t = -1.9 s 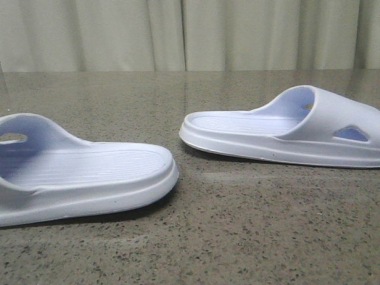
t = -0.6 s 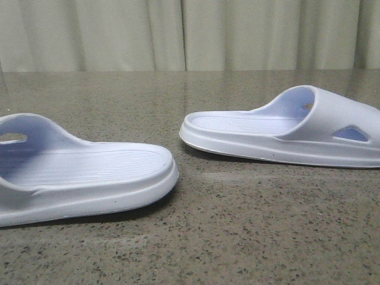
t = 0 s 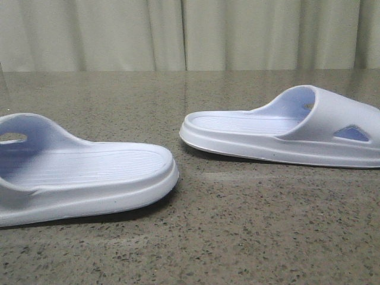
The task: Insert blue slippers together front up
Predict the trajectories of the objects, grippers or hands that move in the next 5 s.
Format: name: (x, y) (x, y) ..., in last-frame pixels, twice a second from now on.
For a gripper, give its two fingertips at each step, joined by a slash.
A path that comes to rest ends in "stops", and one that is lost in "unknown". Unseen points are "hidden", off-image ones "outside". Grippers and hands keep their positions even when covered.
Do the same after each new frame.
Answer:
light blue slipper: (74, 172) (74, 172) (74, 172) (74, 172) (74, 172) (74, 172) (74, 172) (74, 172) (74, 172) (75, 169) (76, 148)

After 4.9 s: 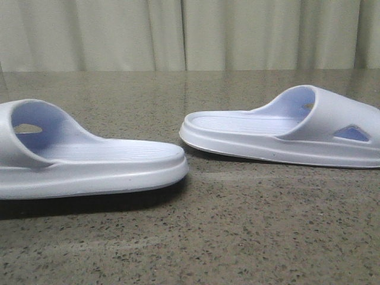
light blue slipper: (76, 156) (76, 118) (75, 79) (75, 40) (77, 43) (77, 43) (77, 43) (77, 44) (77, 45) (78, 46) (85, 50)
light blue slipper: (292, 131) (292, 131) (292, 131) (292, 131) (292, 131) (292, 131) (292, 131) (282, 129) (286, 45) hidden hidden

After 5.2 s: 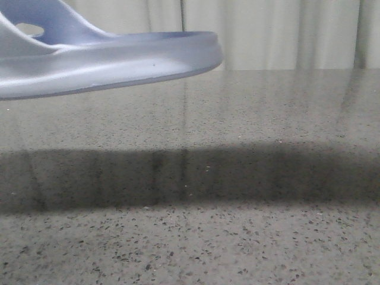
light blue slipper: (90, 52) (102, 36) (99, 35) (90, 47) (77, 64) (73, 67) (87, 52) (103, 54) (102, 85) (108, 105) (123, 111)
light blue slipper: hidden (160, 4) (165, 4) (169, 10) (157, 19) (155, 23) (154, 15) (158, 22) (184, 54) (202, 75) (209, 81)
right gripper: outside outside outside outside outside (255, 2)/(264, 23) (261, 1)/(260, 30) outside outside outside outside

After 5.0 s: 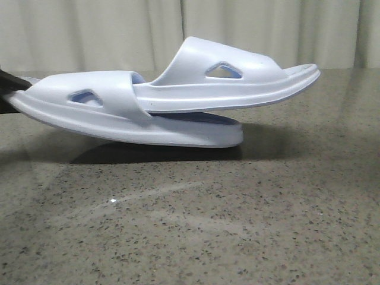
light blue slipper: (123, 111) (119, 118) (119, 128) stops
light blue slipper: (209, 81) (207, 91) (200, 96) stops
left gripper: (32, 87)/(28, 108) (37, 81)/(25, 121) (22, 91)/(11, 134) outside outside outside outside outside outside outside outside

